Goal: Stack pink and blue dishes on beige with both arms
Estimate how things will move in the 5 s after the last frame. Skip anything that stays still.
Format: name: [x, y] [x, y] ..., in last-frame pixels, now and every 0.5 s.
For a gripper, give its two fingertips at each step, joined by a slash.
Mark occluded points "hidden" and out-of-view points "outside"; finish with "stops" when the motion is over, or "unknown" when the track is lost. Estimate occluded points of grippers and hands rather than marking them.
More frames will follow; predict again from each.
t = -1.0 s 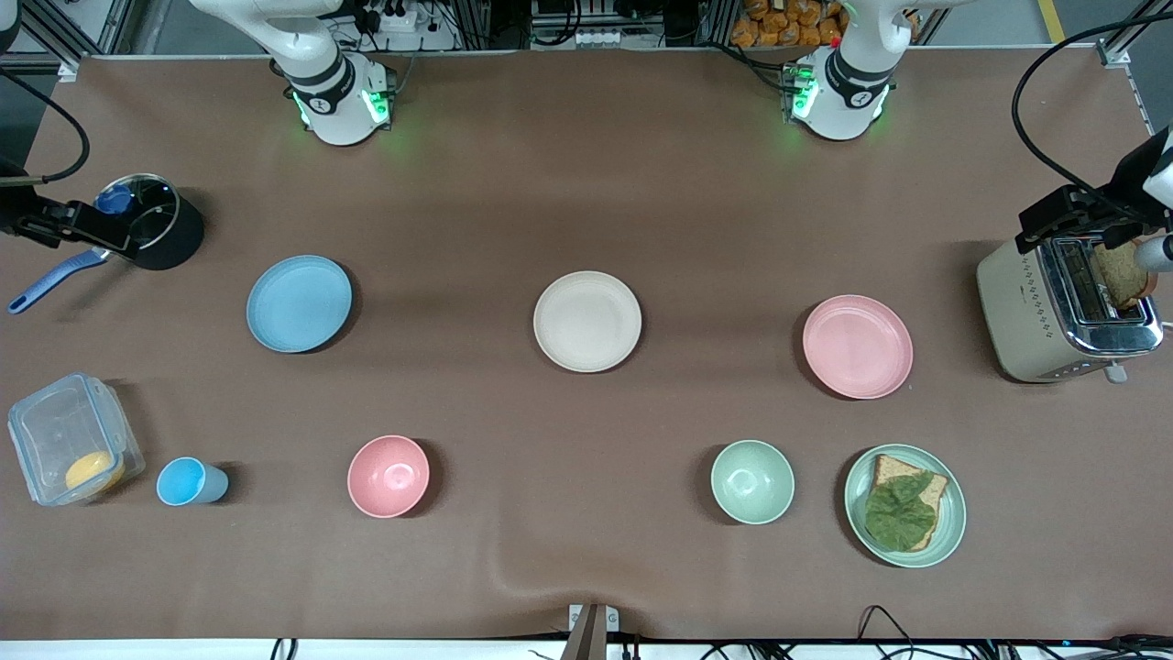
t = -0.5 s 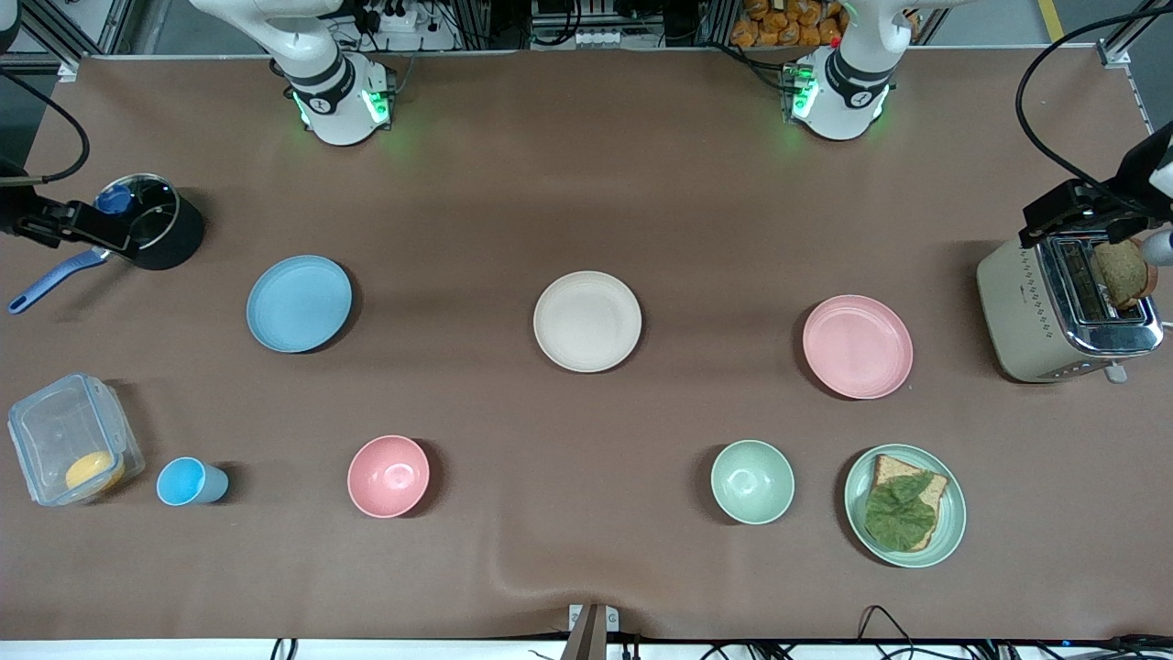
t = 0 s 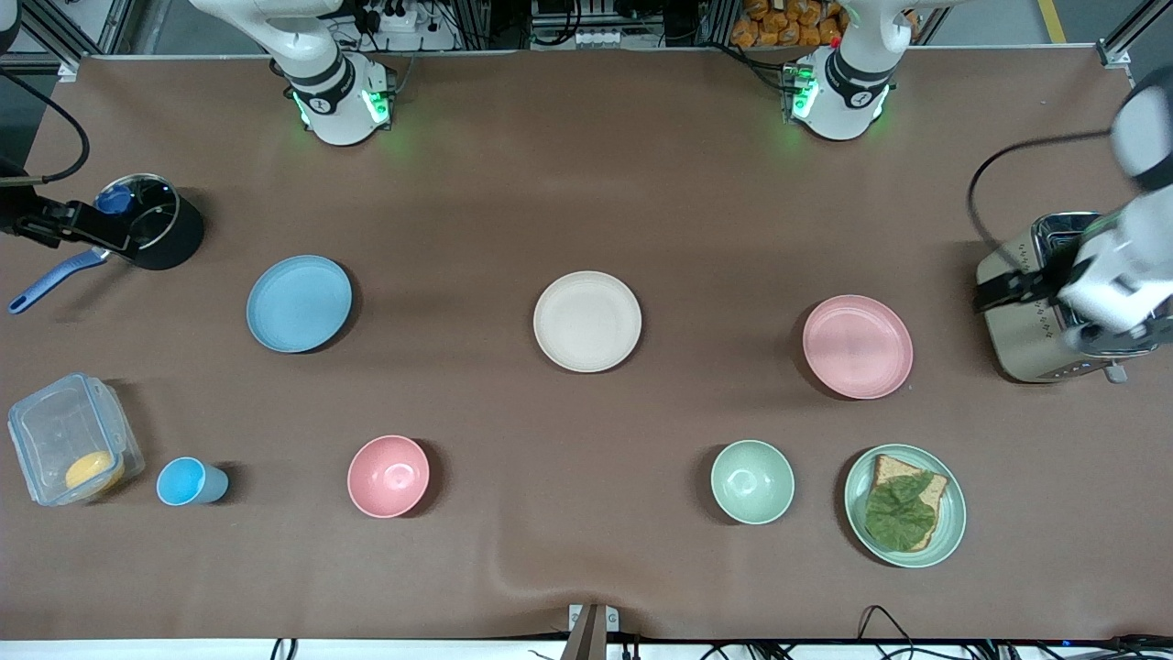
pink plate: [858, 346] [858, 346] [858, 346] [858, 347] [825, 343] [727, 326] [645, 315] [603, 313] [590, 313] stops
robot's left gripper: [980, 307]/[1045, 300] [920, 340]/[970, 332] [896, 335]/[940, 328] [899, 335]/[917, 333] [895, 344]/[898, 344] [794, 324]/[796, 324] [685, 308]/[687, 308] [656, 310]/[658, 310] [635, 306]/[637, 305] stops
robot's right gripper: [63, 241]/[134, 252] [63, 241]/[133, 252] [63, 242]/[134, 252] [71, 245]/[141, 254] [81, 249]/[149, 259] [87, 263]/[145, 269] [159, 298]/[206, 295] [204, 309]/[247, 300] [226, 312]/[266, 303] [253, 309]/[272, 305] [266, 305]/[269, 304]

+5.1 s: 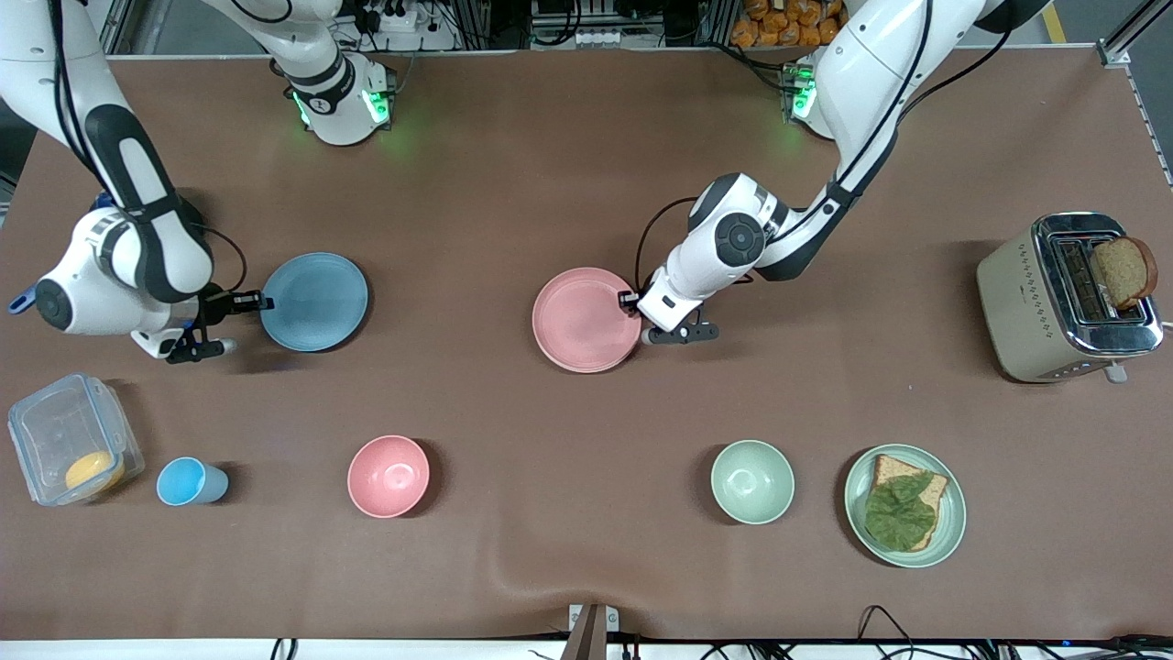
blue plate: [313, 301] [309, 303] [325, 303] [364, 306] [404, 308] [491, 304] [550, 306] [571, 314] [585, 319] stops
robot's left gripper: [630, 313]/[638, 313] [617, 326]/[656, 324] [722, 352]/[776, 350] [861, 333]/[926, 331] [908, 272]/[982, 266] [947, 246]/[1025, 236] [972, 245]/[1052, 236] [981, 245]/[1061, 237] stops
robot's right gripper: [267, 303]/[270, 303] [259, 306]/[261, 305] [255, 303]/[256, 302] [270, 302]/[272, 301] [338, 303]/[340, 303] [436, 292]/[438, 292] [519, 296]/[521, 296] [532, 301]/[535, 301] [510, 307]/[544, 311] [424, 328]/[469, 337] [312, 350]/[362, 359]

